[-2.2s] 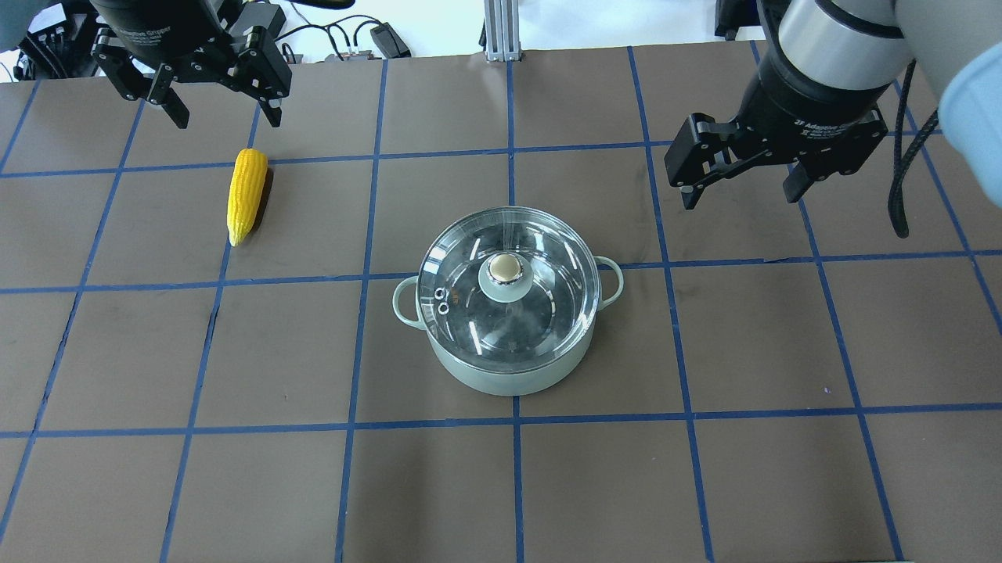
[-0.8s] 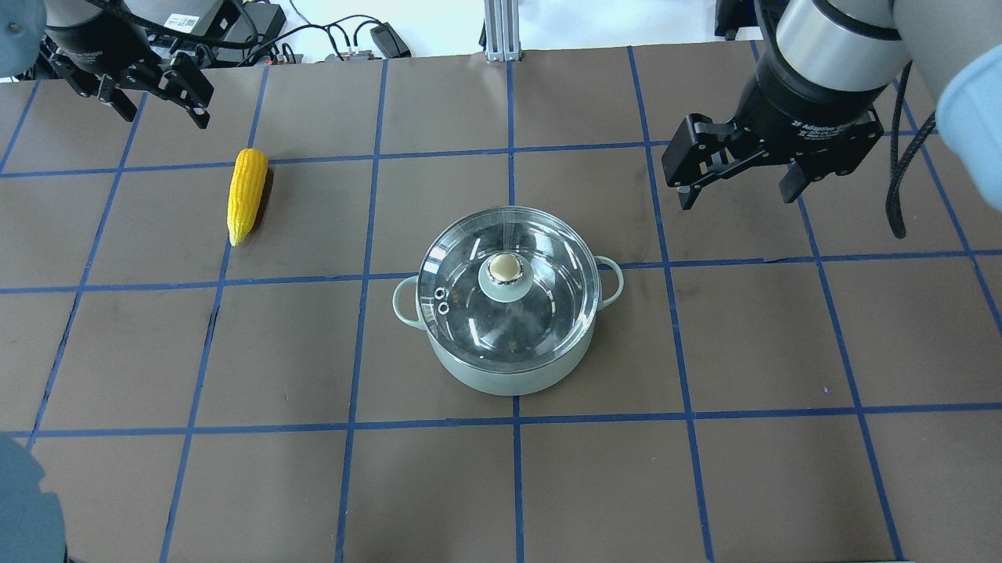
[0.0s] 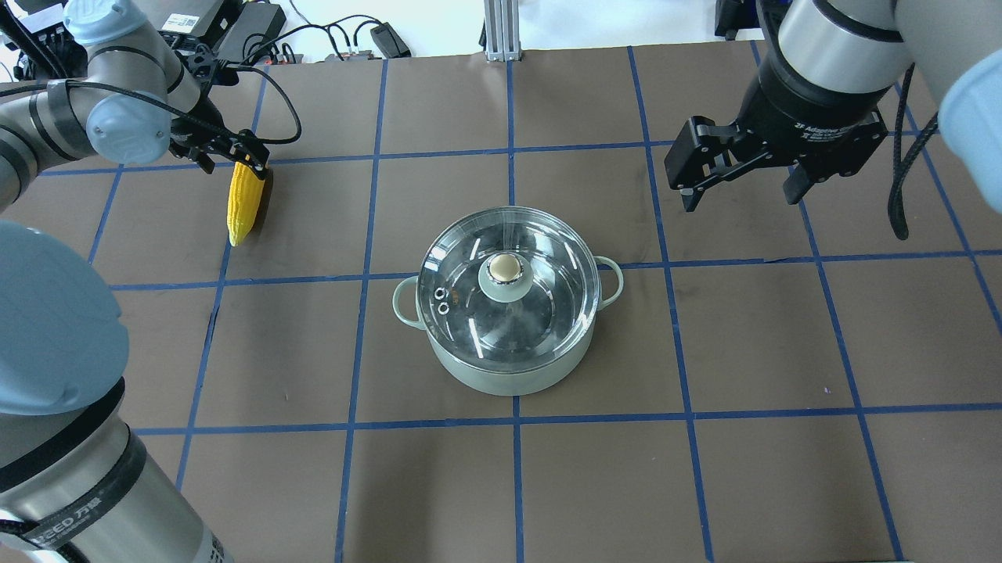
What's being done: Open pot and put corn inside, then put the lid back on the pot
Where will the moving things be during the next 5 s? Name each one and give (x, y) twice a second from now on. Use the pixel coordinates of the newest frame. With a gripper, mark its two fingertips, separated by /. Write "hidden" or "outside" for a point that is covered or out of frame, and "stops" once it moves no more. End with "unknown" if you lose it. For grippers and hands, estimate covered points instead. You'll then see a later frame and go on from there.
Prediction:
yellow corn cob: (246, 195) (246, 195) (246, 196) (248, 196) (233, 186) (236, 176) (241, 166) (261, 161) stops
robot's left gripper: (214, 169)/(262, 175) (228, 179)/(271, 189) (230, 183)/(273, 191) (238, 184)/(265, 187) (228, 175)/(250, 177) (203, 156)/(225, 155) (236, 146)/(260, 144) (252, 146)/(277, 143) stops
robot's right gripper: (687, 204)/(781, 198) (685, 204)/(778, 198) (686, 204)/(780, 198) (687, 205)/(781, 199) (686, 207)/(780, 203) (683, 207)/(776, 203) (614, 186)/(698, 192) (528, 193)/(602, 200) (497, 219)/(567, 226) (483, 244)/(550, 251) (481, 262)/(547, 268)

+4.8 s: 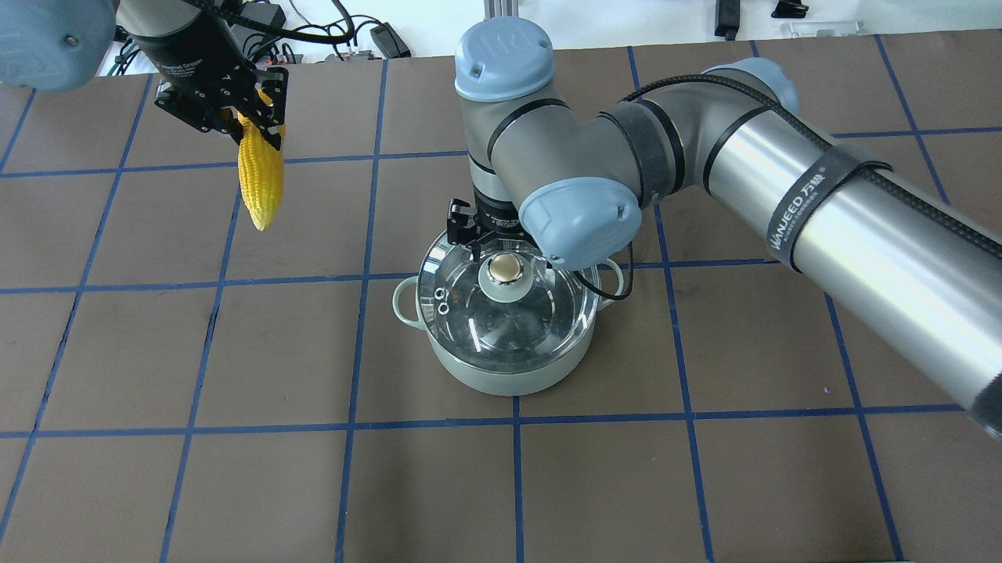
yellow corn cob: (261, 164) (263, 166) (264, 168) (286, 172) (308, 176) (357, 191) (431, 238) (472, 270) (518, 300) (515, 301) (502, 299)
glass pot lid with knob: (507, 288) (507, 288) (508, 288) (525, 273) (542, 258) (595, 236) (704, 218) (720, 223) stops
robot's left gripper: (252, 148)/(276, 145) (253, 149)/(277, 147) (254, 151)/(278, 148) (254, 151)/(279, 149) (269, 157)/(292, 155) (345, 179)/(368, 175) (417, 222)/(441, 220) (472, 256)/(495, 256) (509, 277)/(530, 277) (481, 278)/(536, 280) (428, 233)/(497, 231)
robot's right gripper: (480, 255)/(547, 262) (479, 269)/(542, 274) (477, 281)/(525, 284) (484, 278)/(521, 280) (497, 253)/(535, 256) (564, 223)/(606, 227) (679, 199)/(727, 203) (699, 206)/(748, 210) stops

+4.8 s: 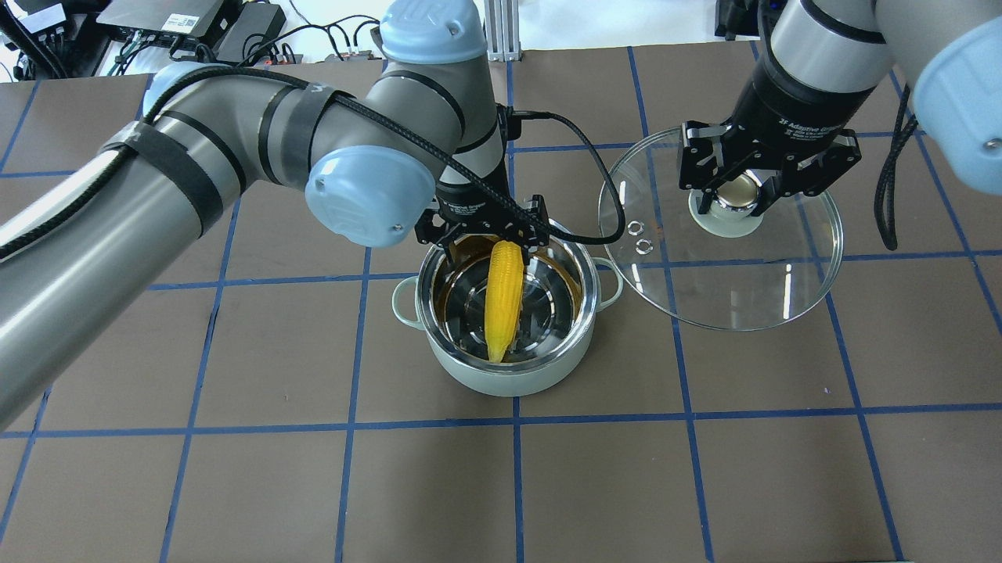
glass pot lid with knob: (720, 225) (697, 225) (635, 232) (529, 253) (510, 274) (503, 283) stops
robot's left gripper: (453, 256)/(521, 257) (340, 179)/(410, 178) (243, 154)/(316, 145) (200, 153)/(272, 141) stops
robot's right gripper: (699, 208)/(747, 212) (696, 207)/(744, 210) (629, 212)/(674, 213) (489, 239)/(528, 243) (476, 264)/(513, 266) (483, 266)/(520, 268) (488, 271)/(525, 273) (485, 272)/(522, 274) (486, 274)/(523, 276) (471, 268)/(538, 272) (486, 246)/(556, 249)

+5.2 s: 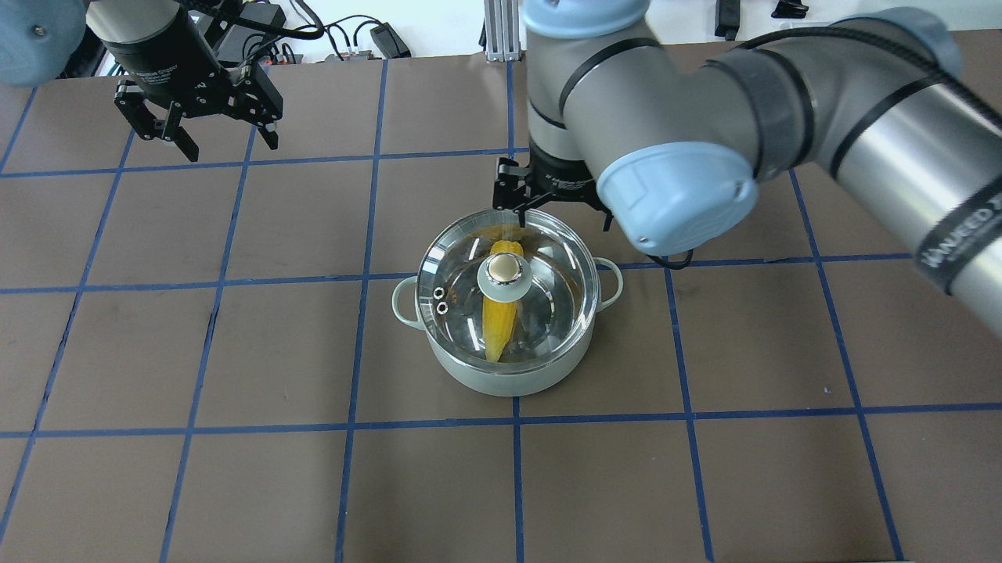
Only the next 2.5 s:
robot's left gripper: (200, 157)/(273, 145) (198, 152)/(271, 141) (191, 146)/(267, 135) (170, 136)/(251, 124) (162, 139)/(244, 128) (161, 142)/(243, 131)
robot's right gripper: (522, 224)/(597, 228) (657, 180)/(746, 185) (686, 182)/(779, 186) stops

